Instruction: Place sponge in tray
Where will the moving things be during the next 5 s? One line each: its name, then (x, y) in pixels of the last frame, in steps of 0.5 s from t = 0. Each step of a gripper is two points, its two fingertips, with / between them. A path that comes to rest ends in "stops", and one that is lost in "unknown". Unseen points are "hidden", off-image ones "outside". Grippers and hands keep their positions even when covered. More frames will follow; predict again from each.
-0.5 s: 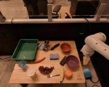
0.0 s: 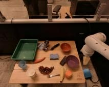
robot's right gripper: (84, 63)/(81, 51) (84, 63)/(81, 51) (84, 63)/(81, 51) (80, 62)/(76, 50) (75, 59)/(71, 48) (72, 57)/(68, 46) (68, 56)/(64, 45) (65, 56)/(60, 45) (62, 57)/(58, 46) (59, 57)/(55, 48) (58, 58)/(54, 49)

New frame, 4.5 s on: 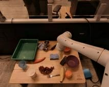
robot's right gripper: (59, 57)/(55, 48) (58, 58)/(54, 49) (57, 59)/(53, 50) (56, 60)/(52, 51) (55, 61)/(51, 52) (54, 61)/(51, 53) (54, 60)/(51, 54) (53, 57)/(52, 56) (53, 56)/(52, 56) (52, 55)/(52, 54) (53, 54)/(52, 53)

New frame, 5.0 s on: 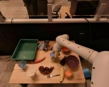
blue sponge: (54, 55) (52, 55) (50, 56) (48, 57) (46, 57) (44, 58) (42, 58) (40, 59) (38, 59) (36, 60) (34, 61)
robot's right gripper: (53, 54)/(52, 53) (53, 53)/(53, 52) (52, 53)/(52, 52) (51, 53)/(50, 53) (48, 54)/(47, 54) (45, 56)/(44, 55) (42, 57)/(41, 56) (40, 57)/(39, 57) (37, 58)/(36, 57) (34, 59)/(34, 59) (33, 60)/(32, 60)

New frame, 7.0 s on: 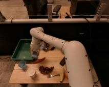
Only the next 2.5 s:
blue sponge: (35, 55) (34, 53) (32, 52) (30, 52) (28, 52) (28, 52)
robot's right gripper: (33, 55)/(33, 55) (33, 54)/(32, 54) (30, 52)/(29, 52) (27, 53)/(26, 53) (26, 53)/(25, 53) (27, 54)/(25, 54)

